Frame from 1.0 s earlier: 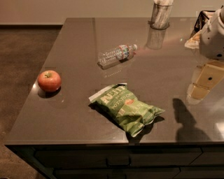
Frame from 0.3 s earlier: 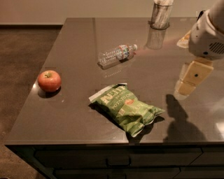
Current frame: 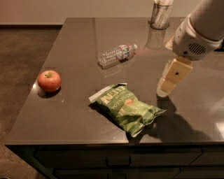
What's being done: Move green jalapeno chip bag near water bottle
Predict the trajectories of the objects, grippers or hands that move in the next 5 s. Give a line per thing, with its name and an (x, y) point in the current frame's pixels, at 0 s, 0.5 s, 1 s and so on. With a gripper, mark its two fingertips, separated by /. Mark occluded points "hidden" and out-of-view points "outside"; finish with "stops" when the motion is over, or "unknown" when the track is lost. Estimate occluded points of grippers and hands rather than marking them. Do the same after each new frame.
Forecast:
green jalapeno chip bag: (126, 108) (126, 108) (126, 108) (126, 108) (126, 108) (127, 103) (129, 93) (134, 78) (141, 69) (144, 66) (143, 64)
robot gripper with tan fingers: (161, 94)/(167, 46) (142, 95)/(156, 48) (125, 104)/(144, 58) (113, 114)/(133, 71) (112, 112)/(126, 86) (116, 104)/(122, 94) (120, 92)/(124, 85) (125, 78)/(129, 71) (132, 68)/(135, 62) (135, 65)/(139, 59) (133, 65)/(140, 54)

